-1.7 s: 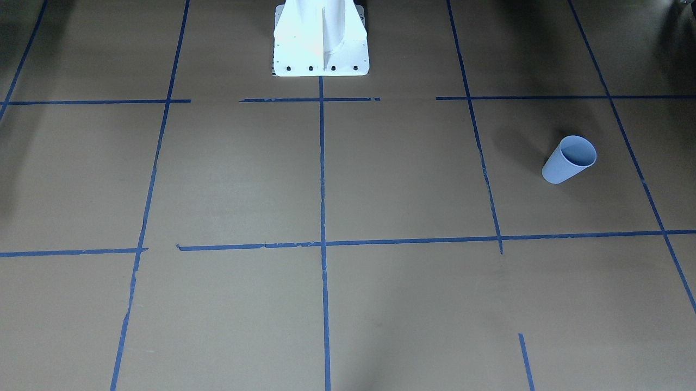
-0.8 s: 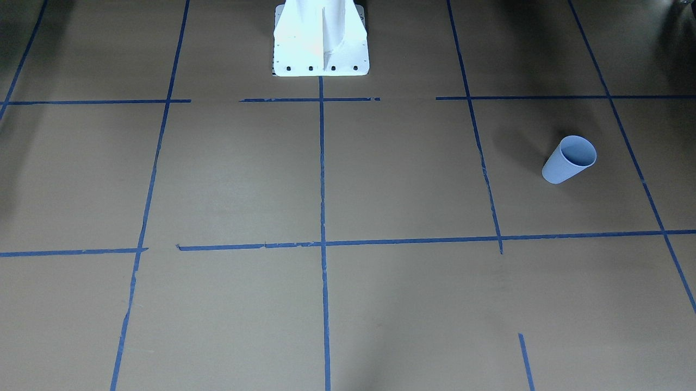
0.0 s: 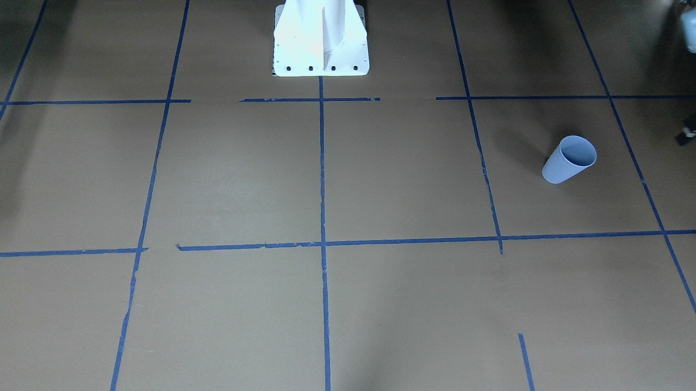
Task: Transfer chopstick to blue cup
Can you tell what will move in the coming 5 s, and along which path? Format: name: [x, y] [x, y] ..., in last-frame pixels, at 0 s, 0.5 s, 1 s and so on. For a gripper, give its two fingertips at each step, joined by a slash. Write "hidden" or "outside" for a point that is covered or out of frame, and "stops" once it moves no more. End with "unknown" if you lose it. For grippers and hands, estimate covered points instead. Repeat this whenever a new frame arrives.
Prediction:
blue cup: [569, 159] [569, 159] [569, 159] [569, 159] [567, 158] [565, 157] [512, 151] [436, 144] [364, 143] [337, 161] [327, 169]
robot's left gripper: outside/[683, 142] [633, 140]/[599, 143] [612, 137]/[579, 141] [606, 142]/[573, 146] [603, 147]/[573, 150] [585, 152]/[579, 153] [574, 139]/[573, 139] [502, 118]/[500, 119] [383, 137]/[381, 137] [346, 160]/[344, 161] [346, 161]/[335, 162]

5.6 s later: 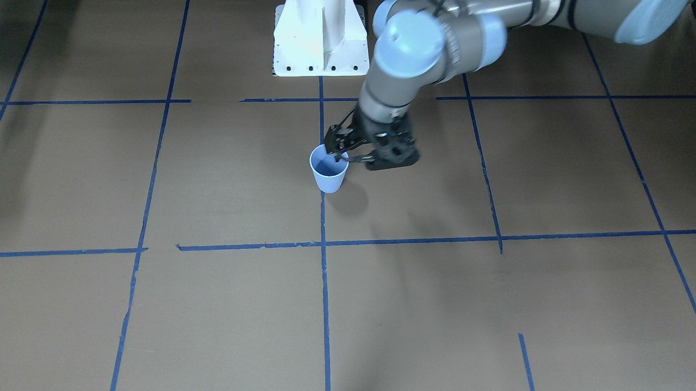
robot's left gripper: [380, 152]/[339, 157] [450, 133]/[404, 137] [463, 127]/[417, 131] [466, 127]/[420, 130] [468, 127]/[422, 130] [491, 126]/[445, 129] [493, 125]/[447, 128] [493, 121]/[446, 123] [516, 117]/[470, 120] [601, 122]/[550, 125] [679, 122]/[625, 122]

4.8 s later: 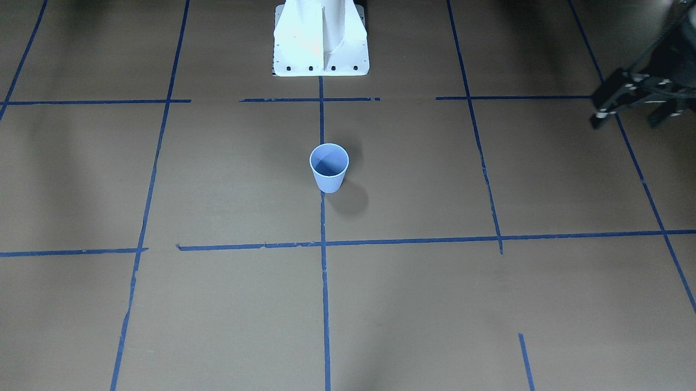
pink chopstick: hidden hidden [144, 97] [220, 107] [296, 117] [335, 130] [338, 140] stops
robot's left gripper: [649, 124]/[596, 125] [690, 122]/[636, 121] outside/[657, 120] outside outside outside stops
robot's right gripper: outside outside [154, 55]/[149, 55] [280, 66]/[275, 65] [331, 85]/[327, 85] [341, 96]/[337, 96] [346, 105]/[331, 104] [320, 112]/[273, 109] [155, 115]/[102, 115] outside outside

